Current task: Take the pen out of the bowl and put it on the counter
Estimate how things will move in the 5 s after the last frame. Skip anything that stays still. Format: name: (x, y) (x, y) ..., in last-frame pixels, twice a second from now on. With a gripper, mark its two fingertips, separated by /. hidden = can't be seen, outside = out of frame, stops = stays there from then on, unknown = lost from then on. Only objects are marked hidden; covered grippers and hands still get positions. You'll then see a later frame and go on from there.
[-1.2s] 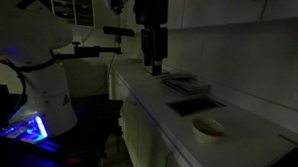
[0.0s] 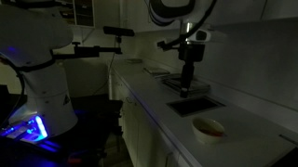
red pen: (213, 133) (213, 133) (213, 133) (213, 133) (213, 133) (217, 128) (224, 120) (227, 109) (214, 100) (213, 112) (214, 124)
gripper: (184, 97)/(185, 88) (201, 116)/(207, 106) (206, 128)/(211, 122) (206, 129)/(209, 125) (207, 134)/(210, 130) (210, 137)/(211, 136) (219, 132)/(220, 131) (224, 113)/(224, 112) (210, 103)/(210, 102) (210, 112)/(210, 110) (212, 115)/(214, 109)

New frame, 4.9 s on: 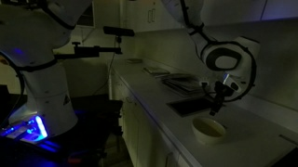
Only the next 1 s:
gripper: (212, 115)/(213, 110) (218, 111)/(219, 101) (213, 106)/(212, 96)

